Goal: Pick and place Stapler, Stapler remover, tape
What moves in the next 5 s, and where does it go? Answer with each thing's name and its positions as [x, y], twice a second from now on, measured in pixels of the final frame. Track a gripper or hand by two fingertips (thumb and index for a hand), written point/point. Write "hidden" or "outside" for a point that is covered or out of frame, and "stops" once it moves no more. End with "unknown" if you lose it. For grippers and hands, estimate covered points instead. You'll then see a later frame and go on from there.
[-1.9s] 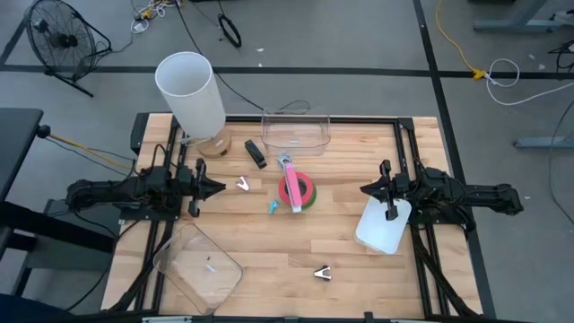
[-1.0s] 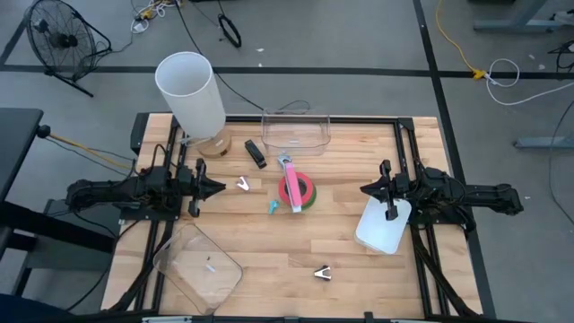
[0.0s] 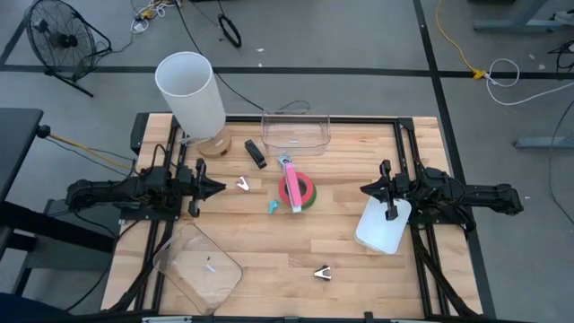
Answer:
robot's right gripper: [360, 190]/[360, 188] [360, 190]/[360, 188] [360, 190]/[360, 188] [360, 190]/[360, 188] [360, 190]/[360, 188] [360, 190]/[360, 188] [360, 190]/[360, 188] [365, 185]/[365, 184] [388, 162]/[388, 161] [402, 144]/[402, 144] [410, 135]/[410, 135]

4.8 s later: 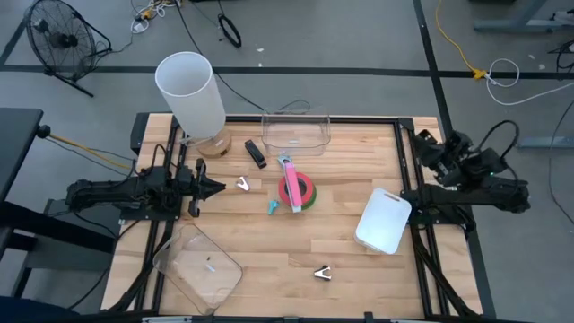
robot's right gripper: [409, 137]/[409, 137] [404, 131]/[404, 131] [383, 131]/[383, 131] [347, 146]/[347, 146] [320, 158]/[320, 158] [311, 167]/[311, 166] [311, 164]/[311, 164] [304, 159]/[303, 159] [306, 159]/[303, 155] [308, 173]/[297, 162] [305, 185]/[291, 175]

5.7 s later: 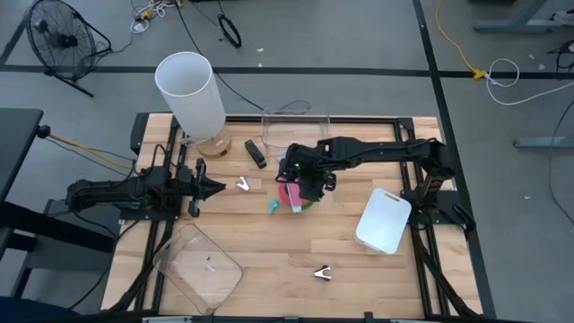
pink and white stapler: [292, 187] [292, 187] [292, 187] [292, 187] [292, 188] [292, 184] [288, 167] [285, 127] [288, 118] [293, 118] [298, 118]
robot's right gripper: [304, 186]/[288, 182] [304, 187]/[289, 185] [301, 188]/[286, 185] [297, 189]/[286, 187] [295, 187]/[288, 186] [295, 186]/[288, 184] [290, 169]/[284, 165] [288, 126]/[284, 118] [295, 106]/[295, 97] [298, 114]/[298, 106] [300, 123]/[300, 115]

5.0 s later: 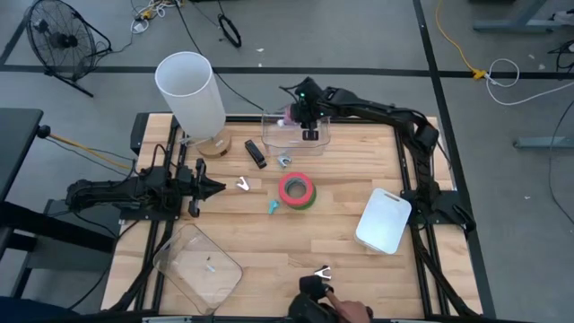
pink and white stapler: [298, 118] [299, 124] [299, 130] [300, 135] stops
human hand: [337, 314]/[327, 292] [335, 314]/[326, 291] [333, 313]/[324, 291] [333, 313]/[324, 290] [335, 317]/[326, 293] [339, 321]/[333, 304] outside outside outside outside outside
robot's right gripper: [300, 123]/[300, 115] [298, 130]/[298, 122] [298, 133]/[298, 126] [298, 136]/[298, 124] [299, 131]/[299, 118] [300, 120]/[300, 105] [304, 116]/[305, 99] [302, 136]/[301, 118] [298, 157]/[294, 139] [300, 173]/[296, 155] [303, 183]/[298, 166]

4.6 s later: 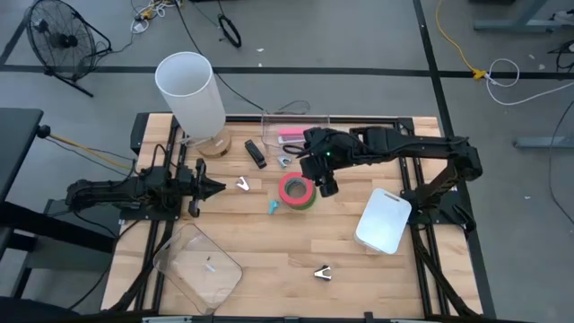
robot's right gripper: [303, 177]/[298, 159] [306, 187]/[300, 170] [314, 221]/[303, 205] [328, 259]/[316, 243] [333, 285]/[322, 268] [326, 291]/[317, 275] [324, 291]/[316, 271] [325, 295]/[316, 268] [325, 286]/[319, 261] stops

